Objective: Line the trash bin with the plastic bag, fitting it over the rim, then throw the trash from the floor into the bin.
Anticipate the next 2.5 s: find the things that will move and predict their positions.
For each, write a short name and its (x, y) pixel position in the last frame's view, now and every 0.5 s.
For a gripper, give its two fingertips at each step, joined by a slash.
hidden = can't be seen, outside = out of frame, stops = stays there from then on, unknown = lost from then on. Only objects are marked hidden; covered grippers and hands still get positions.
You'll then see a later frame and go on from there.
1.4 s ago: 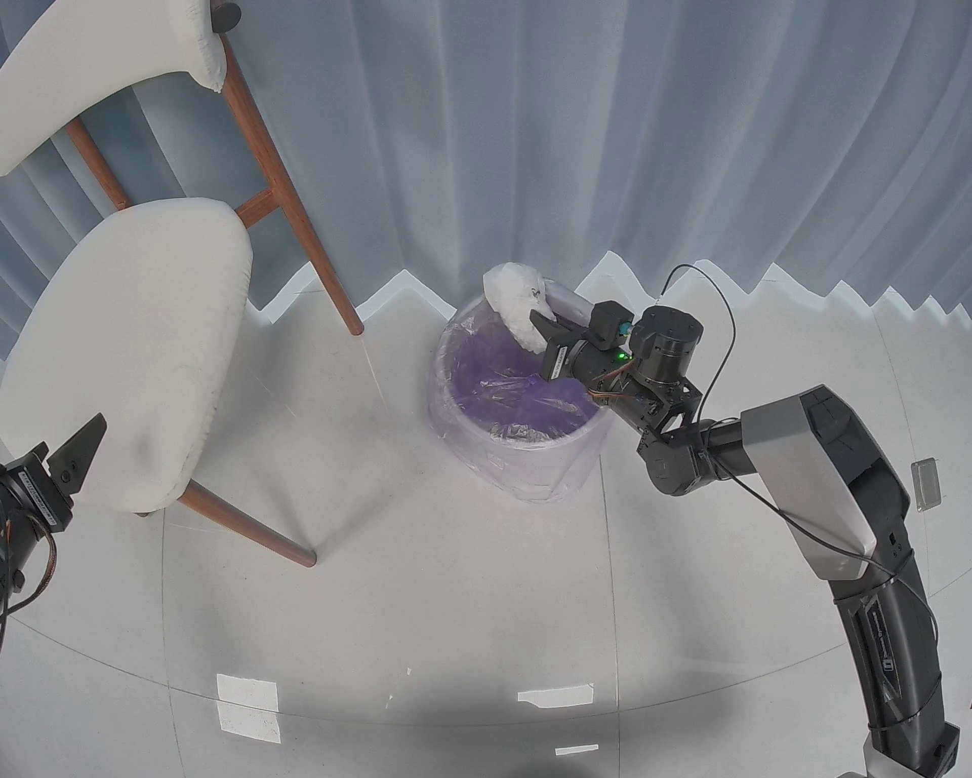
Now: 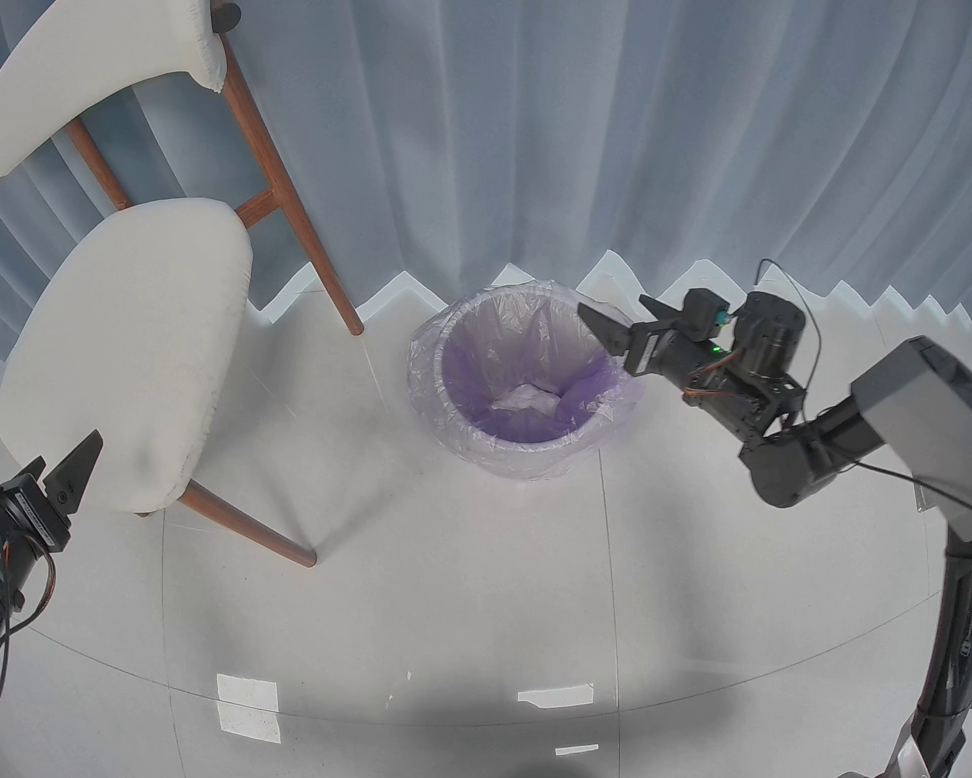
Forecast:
robot's left gripper: (42, 459)/(96, 438) (33, 519)/(85, 510) (34, 602)/(91, 621) (51, 653)/(122, 691) (49, 655)/(119, 694) unknown
robot's right gripper: (586, 311)/(644, 304) (779, 331)/(829, 329) (903, 504)/(944, 474) (905, 653)/(958, 615) (913, 654)/(965, 617) unknown

